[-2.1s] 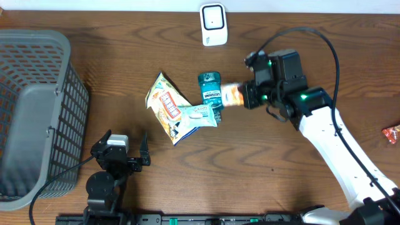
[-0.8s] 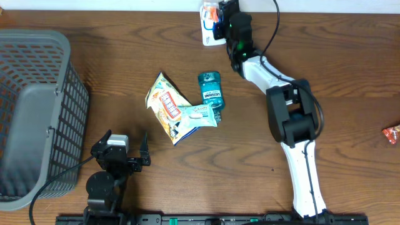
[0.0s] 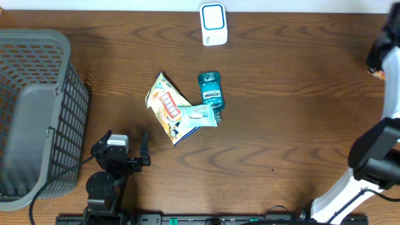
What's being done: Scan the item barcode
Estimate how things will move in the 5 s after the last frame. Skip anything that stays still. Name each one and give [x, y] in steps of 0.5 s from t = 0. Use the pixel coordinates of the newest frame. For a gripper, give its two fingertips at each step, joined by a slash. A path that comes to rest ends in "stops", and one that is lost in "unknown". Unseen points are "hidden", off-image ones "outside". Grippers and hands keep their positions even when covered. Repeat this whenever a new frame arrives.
small orange packet: [379, 71] [384, 116] stops
light teal wipes pack: [198, 116] [198, 116] [198, 116] [198, 116] [198, 116] [198, 116] [198, 116] [198, 116] [197, 116] [191, 116] [180, 113]
teal mouthwash bottle: [211, 95] [211, 95] [211, 95] [211, 95] [211, 95] [211, 95] [211, 95] [211, 95] [211, 95] [207, 95] [199, 90]
yellow snack bag: [171, 109] [171, 109] [171, 109] [171, 109] [171, 109] [171, 109] [171, 109] [171, 109] [170, 109] [166, 107] [162, 105]
robot's right gripper: [396, 62]/[396, 62] [388, 105]/outside [379, 61]/outside [302, 51]/[334, 62] [236, 109]/[266, 113] [222, 141]/[250, 142] [210, 143]/[239, 139] [211, 142]/[239, 138] [204, 134]/[232, 130] [194, 119]/[219, 116] [203, 116]/[203, 116]

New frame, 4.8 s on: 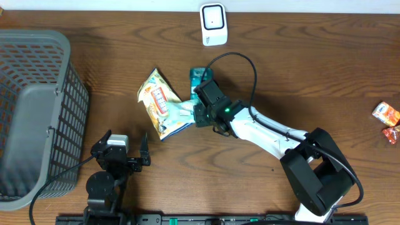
light teal wipes pack: [182, 112] [177, 113] [176, 113] [170, 114] [187, 130] [202, 142] [206, 144] [210, 138] [219, 135] [204, 123] [198, 137]
robot's right gripper: [200, 113]/[202, 113] [193, 116]/[206, 115] [184, 111]/[192, 116] [174, 111]/[185, 122] [186, 124]/[186, 124] [214, 128]/[230, 132] [193, 140]/[222, 132] [198, 146]/[211, 139] [209, 143]/[209, 143] [201, 124]/[201, 124] [199, 142]/[199, 142]

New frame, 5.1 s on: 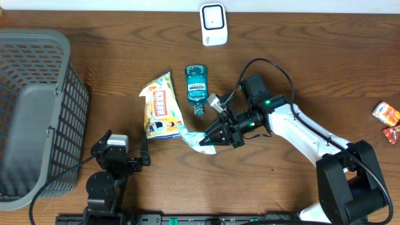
light teal wipes pack: [197, 140] [197, 140] [195, 136] [193, 125] [213, 102] [234, 79] [241, 43] [228, 6] [236, 12] [293, 41] [350, 69]
robot's right gripper: [199, 142]/[199, 142] [199, 141]/[199, 141] [198, 137]/[198, 137] [194, 126]/[194, 126] [213, 122]/[213, 122] [242, 92]/[242, 92] [233, 48]/[233, 48] [215, 14]/[215, 14] [223, 17]/[223, 17] [312, 47]/[312, 47] [370, 72]/[377, 72]

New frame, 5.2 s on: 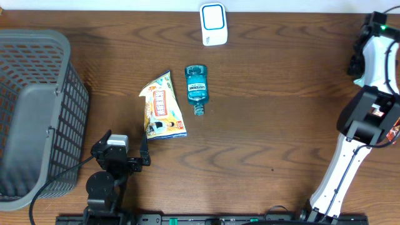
teal mouthwash bottle: [197, 88] [197, 88] [197, 88] [198, 88] [201, 89] [191, 83] [182, 77] [177, 77] [174, 78] [181, 97] [188, 115]
yellow snack bag: [162, 108] [162, 108] [162, 108] [162, 108] [162, 108] [157, 109] [154, 110] [153, 110] stops
robot's right gripper: [365, 73]/[395, 78] [366, 23]/[399, 42] [231, 45]/[261, 53] [181, 82]/[208, 80] [192, 89]/[210, 86] [209, 92]/[213, 91] [200, 96]/[221, 93] [177, 70]/[188, 69] [167, 58]/[179, 56] [179, 74]/[184, 72] [205, 101]/[206, 100]

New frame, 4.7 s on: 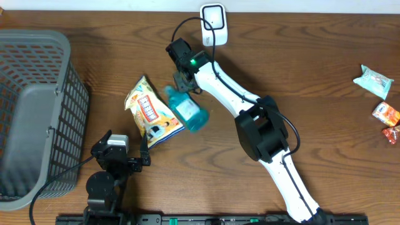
teal mouthwash bottle: [186, 109] [189, 119] [189, 119] [191, 120] [202, 121] stops
robot's right gripper: [189, 86]/[193, 85] [210, 107]/[212, 106] [189, 96]/[217, 91] [174, 104]/[202, 98] [190, 114]/[207, 111] [198, 109]/[203, 108] [193, 114]/[201, 112] [193, 119]/[204, 116] [192, 113]/[215, 119] [195, 104]/[222, 113] [196, 99]/[229, 98]

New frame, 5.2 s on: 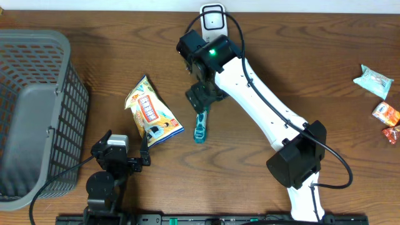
teal mouthwash bottle: [201, 119] [201, 119] [202, 120] [206, 121] [212, 122] [212, 122] [212, 122] [212, 122] [212, 121] [208, 119] [206, 118]
robot's right gripper: [201, 107]/[228, 89] [187, 88]/[218, 87] [197, 108]/[216, 111] [212, 113]/[222, 120] [223, 107]/[230, 123] [227, 62]/[260, 62] [236, 101]/[240, 70] [235, 110]/[224, 83] [227, 116]/[219, 92] [223, 123]/[216, 101] [217, 113]/[216, 110]

